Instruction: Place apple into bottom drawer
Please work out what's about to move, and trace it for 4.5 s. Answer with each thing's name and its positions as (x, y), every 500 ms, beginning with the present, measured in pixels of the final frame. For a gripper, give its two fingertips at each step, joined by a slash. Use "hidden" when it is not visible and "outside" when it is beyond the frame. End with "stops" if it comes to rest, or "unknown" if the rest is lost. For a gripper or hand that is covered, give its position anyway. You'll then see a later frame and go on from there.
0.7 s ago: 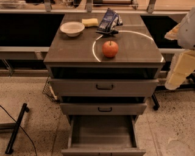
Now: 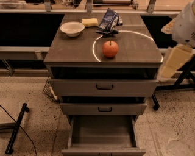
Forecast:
robot gripper with yellow fingers: (161, 79)/(162, 30) (144, 68)/(151, 24) (127, 58)/(139, 17) (113, 52)/(129, 16) (104, 56)/(121, 24) (94, 59)/(113, 33) (95, 60)/(115, 36) (99, 59)/(120, 35) (103, 56)/(125, 33) (103, 51)/(127, 27)

